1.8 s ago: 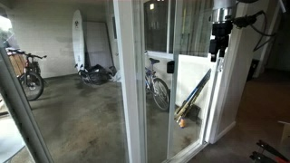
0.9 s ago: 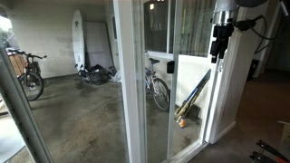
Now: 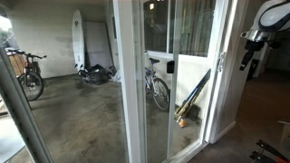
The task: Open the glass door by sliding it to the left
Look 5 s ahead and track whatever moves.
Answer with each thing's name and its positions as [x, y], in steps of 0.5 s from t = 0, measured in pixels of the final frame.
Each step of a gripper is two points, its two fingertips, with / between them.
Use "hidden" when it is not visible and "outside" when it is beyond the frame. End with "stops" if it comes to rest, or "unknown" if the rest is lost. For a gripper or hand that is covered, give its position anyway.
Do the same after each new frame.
gripper: [244, 67]/[241, 70] [253, 63]/[249, 65] [252, 63]/[249, 65] [252, 63]/[249, 65] [250, 60]/[247, 62] [240, 58]/[236, 59] [233, 61]/[228, 62] [233, 61]/[228, 62] [229, 60]/[224, 61] [228, 61]/[225, 62] [225, 61]/[221, 62]

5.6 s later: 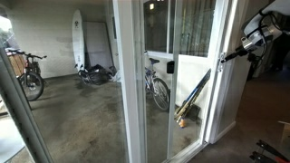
sliding glass door: [171, 76] [171, 76] [171, 76] [171, 76] [169, 76] [161, 77] [152, 78] [143, 78] [135, 79] [123, 79] [113, 80]
gripper: [225, 61]/[221, 62] [219, 64]/[216, 65] [217, 67]/[214, 70] [217, 67]/[213, 71] [217, 67]/[212, 72] [213, 68]/[209, 74] [209, 70]/[205, 76] [204, 71]/[201, 78] [201, 72]/[197, 80] [196, 74]/[193, 82] [193, 74]/[189, 83]

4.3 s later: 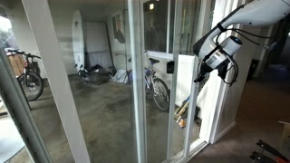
sliding glass door: [126, 79] [116, 80] [107, 80] [100, 80] [97, 81] [96, 81] [95, 81] [92, 81] [89, 81] [85, 81] [81, 81]
gripper: [197, 73]/[194, 82] [194, 74]/[191, 82] [190, 75]/[186, 83] [186, 76]/[183, 84] [186, 76]/[183, 85] [185, 78]/[182, 87] [185, 78]/[182, 87] [182, 79]/[179, 89] [173, 81]/[172, 92] [161, 87]/[160, 98] [153, 84]/[151, 97]

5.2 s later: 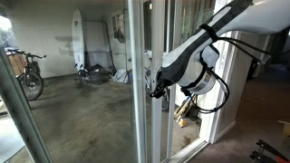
gripper: [153, 84]/[150, 96] [153, 84]/[151, 97] [153, 84]/[151, 97] [152, 81]/[150, 94] [154, 79]/[152, 91] [155, 79]/[152, 92] [156, 79]/[153, 91] [156, 76]/[153, 88] [159, 73]/[156, 85] [159, 71]/[154, 82] [165, 89]/[164, 102]

